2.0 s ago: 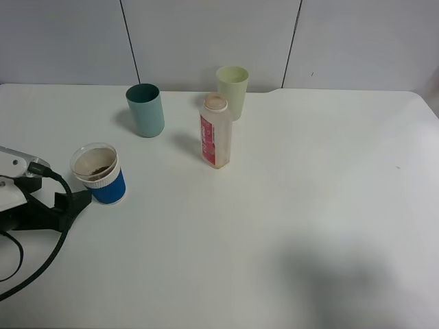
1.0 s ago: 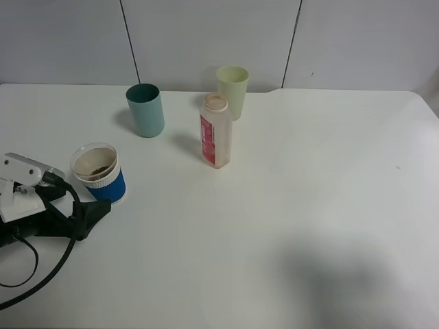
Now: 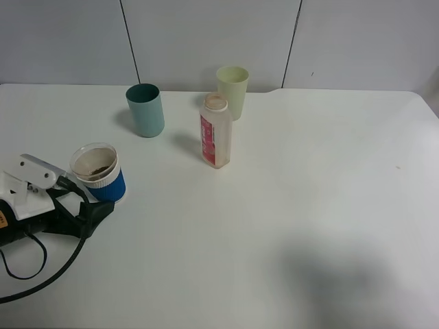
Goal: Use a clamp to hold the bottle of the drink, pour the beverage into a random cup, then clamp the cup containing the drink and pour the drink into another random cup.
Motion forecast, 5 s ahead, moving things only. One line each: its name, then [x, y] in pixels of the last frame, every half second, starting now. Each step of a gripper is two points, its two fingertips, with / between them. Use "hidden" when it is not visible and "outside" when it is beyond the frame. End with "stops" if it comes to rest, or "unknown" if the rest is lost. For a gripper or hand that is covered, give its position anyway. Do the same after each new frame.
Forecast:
paper cup with blue sleeve: [100, 174] [100, 174] [100, 174] [100, 174] [104, 171] [103, 167] [100, 156] [85, 135] [76, 118] [67, 101] [68, 91]
black robot gripper: [114, 206]/[64, 176] [119, 196]/[72, 168] [125, 186]/[78, 160] [132, 191]/[85, 163] [136, 189]/[91, 162] [131, 186]/[96, 167] [128, 176]/[92, 158] [114, 154]/[78, 137] [103, 137]/[68, 122] [91, 121]/[58, 107] [90, 111]/[60, 96]

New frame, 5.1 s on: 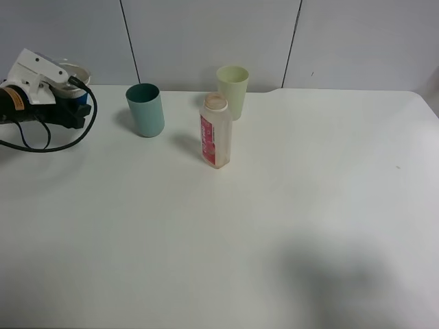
paper cup with blue sleeve: [69, 89] [82, 82] [85, 77] [91, 75] [97, 74] [103, 73] [105, 73] [107, 71] [111, 66] stops
black robot gripper: [91, 109]/[61, 94] [99, 103]/[74, 85] [100, 98]/[78, 80] [104, 96]/[83, 78] [109, 95]/[90, 76] [112, 95]/[95, 75] [113, 96]/[96, 75] [114, 94]/[98, 73] [115, 89]/[102, 67] [110, 90]/[100, 67] [109, 91]/[100, 67]

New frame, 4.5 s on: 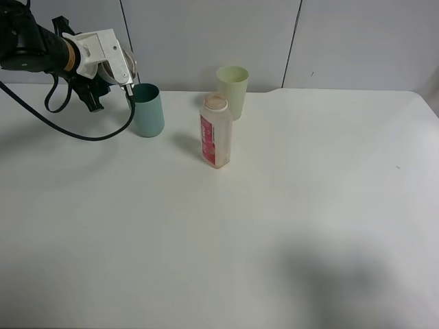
black robot gripper: [110, 90]/[100, 67] [109, 91]/[100, 67] [107, 91]/[99, 67] [108, 88]/[100, 64] [108, 84]/[101, 60] [107, 84]/[101, 60] [105, 85]/[100, 60] [103, 85]/[99, 59] [101, 83]/[99, 57] stops

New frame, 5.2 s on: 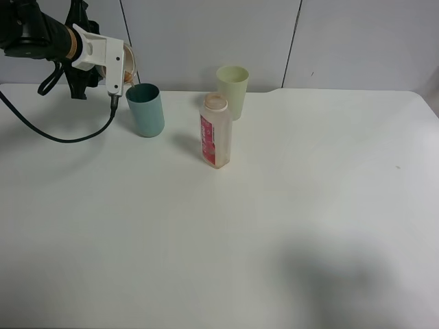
paper cup with blue sleeve: [107, 60] [106, 60] [106, 60] [106, 60] [106, 60] [109, 59] [113, 53] [99, 42] [83, 47] [69, 55] [52, 64]
black robot gripper: [99, 81]/[98, 56] [97, 80]/[97, 56] [96, 80]/[98, 55] [95, 80]/[98, 55] [95, 80]/[98, 55] [99, 79]/[100, 55] [112, 75]/[104, 52] [106, 65]/[90, 45] [98, 69]/[74, 51] [91, 77]/[61, 61] [79, 81]/[45, 69]

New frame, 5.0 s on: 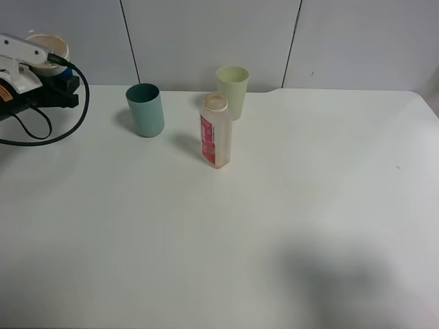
paper cup with blue sleeve: [52, 64] [55, 86] [64, 110] [65, 112] [67, 115] stops
black robot gripper: [79, 81]/[45, 69] [82, 100]/[48, 90] [91, 121]/[58, 111] [92, 123]/[58, 113] [95, 126]/[61, 117] [95, 127]/[61, 117] [97, 126]/[55, 115] [97, 124]/[48, 112] [90, 113]/[40, 100] [84, 102]/[31, 89] [65, 86]/[16, 73]

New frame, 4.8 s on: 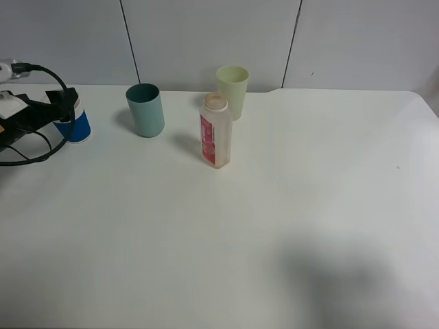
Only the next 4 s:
black robot gripper: [76, 93]/[19, 78] [49, 77]/[11, 65] [22, 62]/[4, 51] outside outside outside outside outside outside

